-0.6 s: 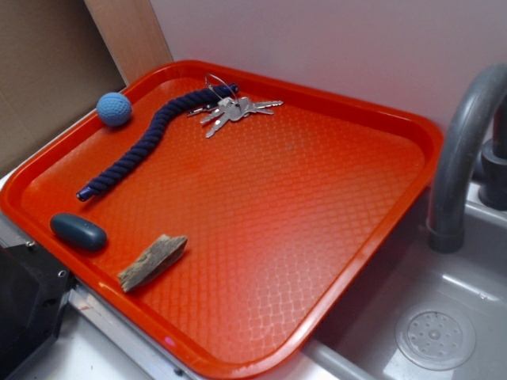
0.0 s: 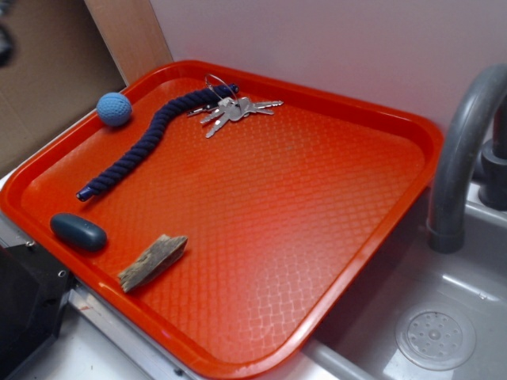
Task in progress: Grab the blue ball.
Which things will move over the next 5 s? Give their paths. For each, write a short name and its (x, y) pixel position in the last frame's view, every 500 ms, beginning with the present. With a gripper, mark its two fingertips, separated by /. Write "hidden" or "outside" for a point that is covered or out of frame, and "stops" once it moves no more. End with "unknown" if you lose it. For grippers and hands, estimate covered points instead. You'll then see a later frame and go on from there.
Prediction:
blue dimpled ball: (114, 109) (114, 109) (114, 109) (114, 109) (114, 109) (114, 109) (114, 109) (115, 109) (118, 106) (121, 103) (123, 102)
robot's right gripper: outside/(20, 50) (66, 94)/(124, 90) (75, 102)/(130, 99) (75, 101)/(129, 99) (71, 99)/(122, 93) (68, 105)/(119, 91) (85, 117)/(133, 103) (97, 120)/(145, 108) (100, 114)/(147, 103) (101, 109)/(139, 101) (104, 109)/(130, 103)

